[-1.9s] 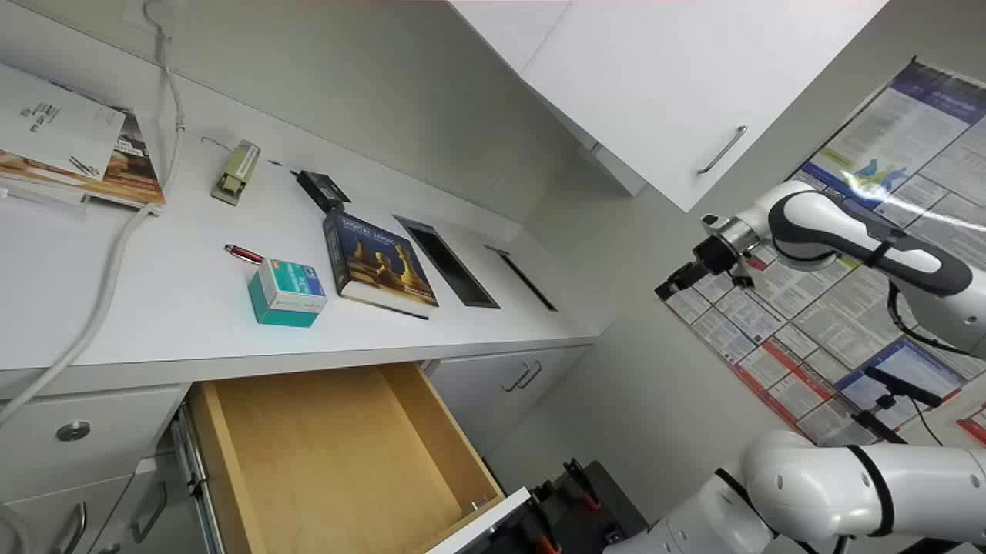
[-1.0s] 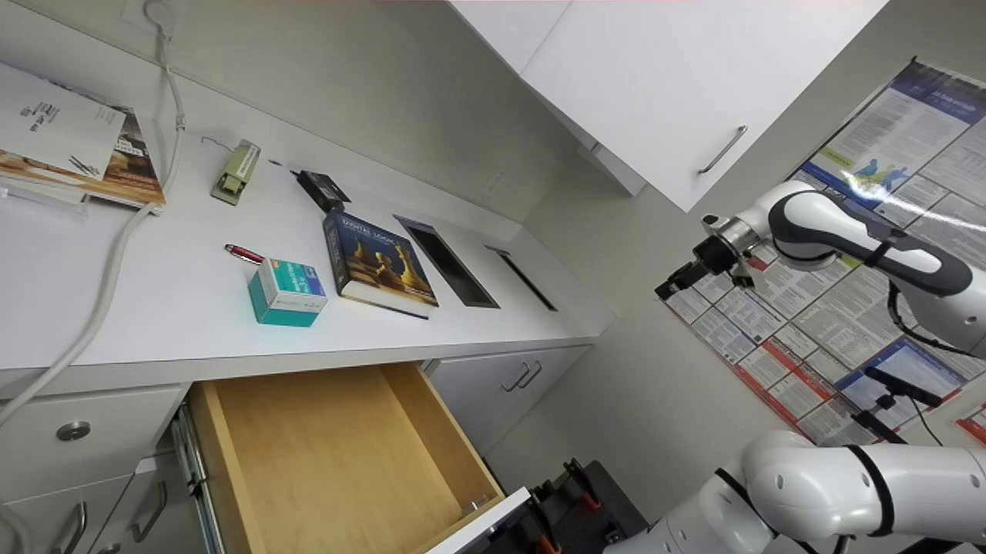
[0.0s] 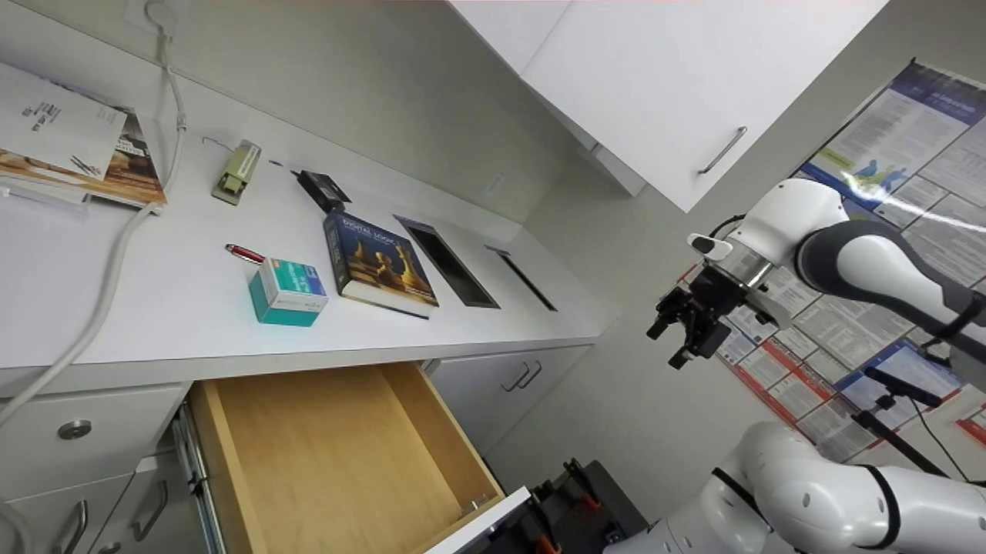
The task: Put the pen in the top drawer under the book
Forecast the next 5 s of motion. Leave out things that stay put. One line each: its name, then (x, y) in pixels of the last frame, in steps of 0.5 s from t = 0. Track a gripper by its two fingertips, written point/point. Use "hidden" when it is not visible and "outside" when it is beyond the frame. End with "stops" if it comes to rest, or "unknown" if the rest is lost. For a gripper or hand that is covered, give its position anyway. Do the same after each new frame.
gripper: (649, 337)/(671, 364) (627, 326)/(650, 364) (611, 293)/(629, 332) (558, 213)/(571, 255) (498, 180)/(509, 221) (495, 177)/(506, 217) (457, 169)/(466, 209) (396, 181)/(403, 218) (346, 201)/(344, 236) (312, 213)/(306, 248) (295, 218)/(287, 251)

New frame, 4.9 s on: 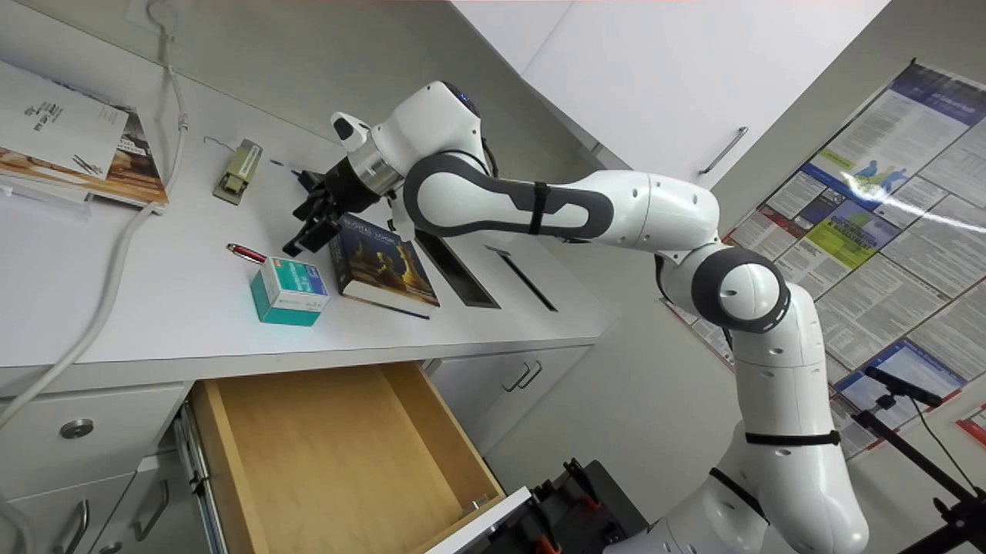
red pen: (265, 260) (265, 260) (266, 259) (274, 251) (283, 242) (306, 228) (366, 234) (439, 300) (459, 331) (445, 362) (425, 403)
gripper: (297, 217)/(289, 250) (287, 224)/(278, 256) (282, 232)/(273, 263) (274, 243)/(269, 256) (276, 248)/(275, 253) (299, 211)/(298, 216) (366, 231)/(368, 235) (443, 310)/(449, 314) (459, 320)/(465, 324) (434, 364)/(439, 370) (411, 398)/(414, 405)

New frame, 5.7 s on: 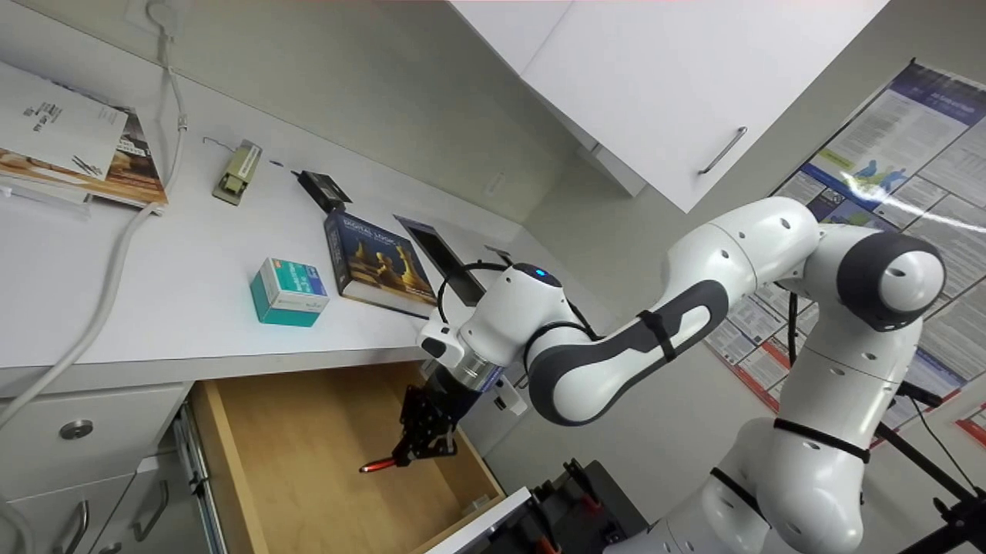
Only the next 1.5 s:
red pen: (399, 459) (371, 468) (360, 472) (360, 472)
gripper: (398, 455)/(401, 461) (373, 465)/(375, 472) (353, 457)/(363, 486) (401, 418)/(427, 473)

